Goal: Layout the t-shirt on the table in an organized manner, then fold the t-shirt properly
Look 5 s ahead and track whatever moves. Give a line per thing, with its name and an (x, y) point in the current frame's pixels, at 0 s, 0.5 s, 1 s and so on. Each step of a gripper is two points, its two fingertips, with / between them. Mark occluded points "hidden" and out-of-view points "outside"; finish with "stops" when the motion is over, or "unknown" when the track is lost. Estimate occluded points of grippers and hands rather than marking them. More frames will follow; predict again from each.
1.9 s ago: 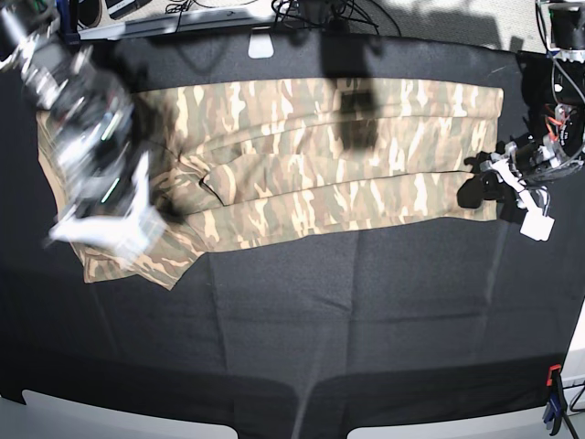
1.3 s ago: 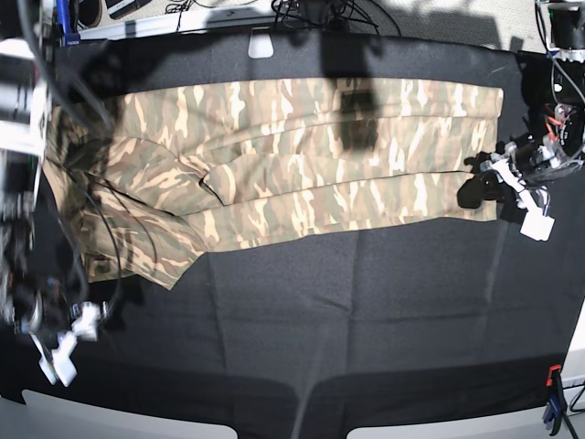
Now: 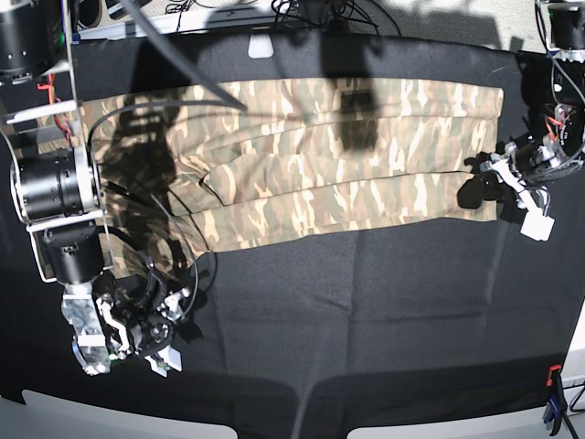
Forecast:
robot's right gripper: (176, 284)/(159, 296) (175, 251)/(158, 264) (163, 285)/(163, 285) (125, 296)/(123, 296) (66, 268)/(53, 265) (88, 233)/(76, 231) (102, 232)/(91, 228) (97, 230)/(97, 230) (95, 229)/(94, 229) (91, 251)/(90, 251) (102, 253)/(102, 253)

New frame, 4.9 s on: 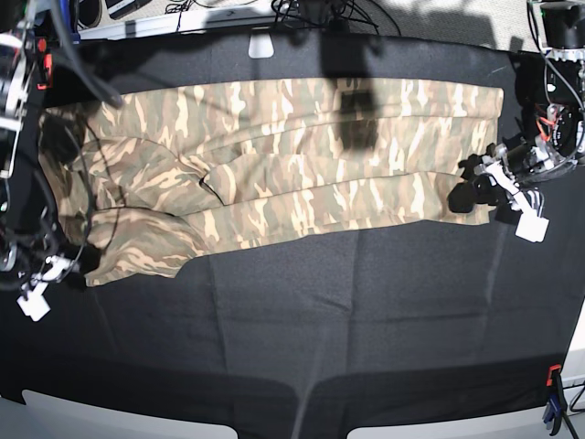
camouflage t-shirt: (254, 166) (255, 165) (253, 166) (250, 163) (250, 157) (252, 153) stops
robot's left gripper: (451, 205)/(451, 205) (453, 199)/(452, 199) (452, 197)/(452, 196) (444, 165)/(443, 165) (456, 159)/(456, 159) (473, 154)/(472, 154) (476, 147)/(476, 147) (482, 153)/(472, 149) (503, 153)/(483, 146) (512, 169)/(490, 166) (539, 191)/(503, 186)
robot's right gripper: (97, 259)/(97, 259) (137, 231)/(137, 231) (86, 224)/(86, 224) (70, 177)/(70, 177) (37, 183)/(36, 183) (49, 164)/(49, 164) (51, 156)/(50, 156) (53, 150)/(50, 150) (51, 213)/(39, 214) (46, 233)/(33, 234) (47, 229)/(33, 229)

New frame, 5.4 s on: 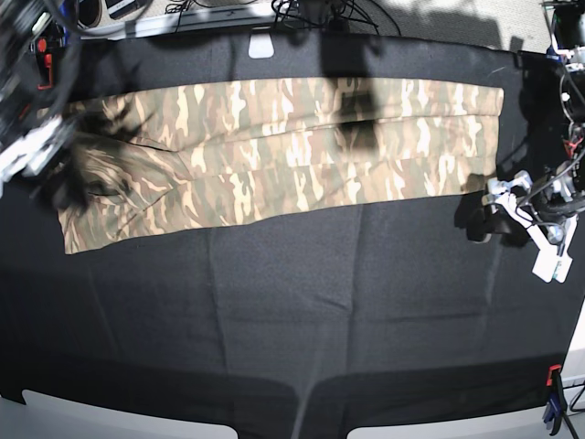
camouflage t-shirt: (252, 152) (252, 152) (252, 152) (252, 152) (252, 152) (252, 152) (252, 152) (252, 152) (252, 152) (258, 151) (275, 153)
robot's left gripper: (503, 239)/(470, 233) (491, 202)/(465, 203) (513, 149)/(491, 148) (488, 137)/(471, 140) (481, 138)/(465, 140) (489, 120)/(472, 120) (491, 136)/(474, 138) (476, 135)/(459, 135) (474, 148)/(473, 148) (485, 139)/(484, 139) (501, 169)/(499, 169)
robot's right gripper: (85, 205)/(63, 210) (124, 81)/(100, 91) (130, 62)/(104, 73) stops

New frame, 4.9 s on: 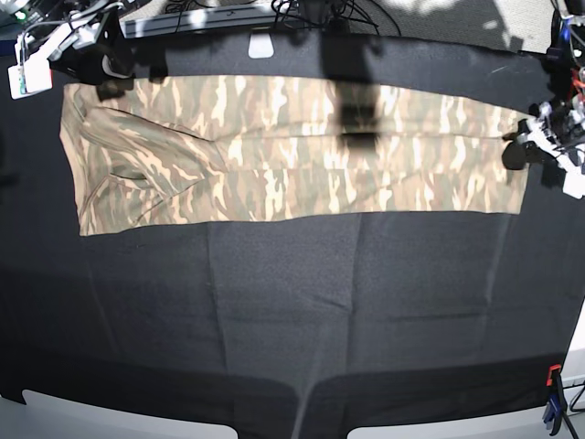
camouflage t-shirt: (280, 153) (257, 152) (234, 152) (226, 152) stops
robot's left gripper: (509, 167)/(508, 167) (452, 184)/(450, 183) (328, 161)/(326, 159) (304, 168)/(301, 167) (278, 178)/(276, 177) (267, 170)/(265, 169) (278, 176)/(254, 163) (288, 178)/(262, 160) (282, 201)/(257, 177) (295, 181)/(273, 164) (287, 187)/(266, 168)
robot's right gripper: (129, 65)/(104, 76) (127, 83)/(101, 94) (126, 87)/(100, 98) (126, 87)/(100, 98) (126, 87)/(100, 98) (125, 88)/(100, 99) stops

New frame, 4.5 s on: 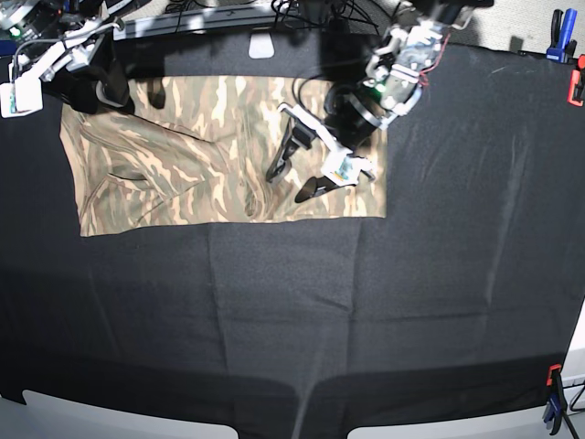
robot's left gripper: (295, 181)/(273, 164) (287, 187)/(266, 168) (274, 232)/(248, 211) (268, 231)/(242, 210) (269, 226)/(244, 205) stops
robot's right gripper: (125, 92)/(99, 103) (125, 92)/(99, 103) (127, 100)/(102, 112) (71, 173)/(36, 180) (38, 193)/(18, 188) (90, 196)/(74, 191) (112, 198)/(101, 192) (100, 189)/(89, 184) (81, 204)/(68, 197) (76, 202)/(57, 195) (98, 205)/(75, 199)

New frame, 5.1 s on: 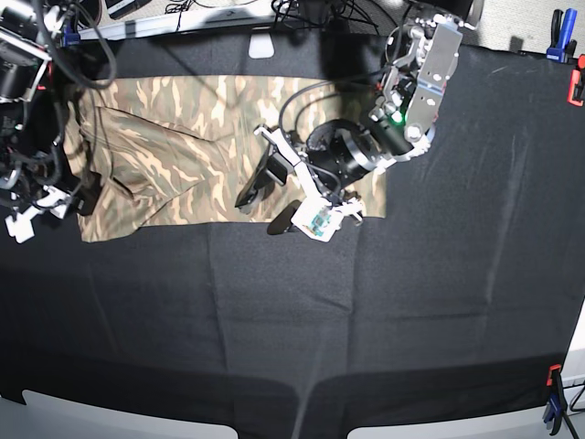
camouflage t-shirt: (222, 152) (222, 152) (222, 152) (222, 152) (222, 152) (222, 153) (221, 155) (172, 201) (167, 207) (182, 208) (202, 209)
robot's left gripper: (269, 226)/(244, 205) (269, 226)/(244, 205) (269, 226)/(244, 205) (269, 226)/(244, 205) (269, 226)/(244, 205) (269, 225)/(244, 204) (270, 223)/(244, 202) (269, 223)/(244, 202) (270, 223)/(244, 202) (277, 198)/(253, 178) (282, 185)/(259, 164)
robot's right gripper: (101, 206)/(79, 200) (119, 204)/(103, 196) (106, 201)/(91, 194) (93, 215)/(82, 208) (122, 201)/(105, 193) (125, 202)/(110, 194) (114, 215)/(113, 215) (51, 262)/(51, 262) (72, 278)/(71, 278) (113, 280)/(112, 280) (166, 281)/(165, 281)

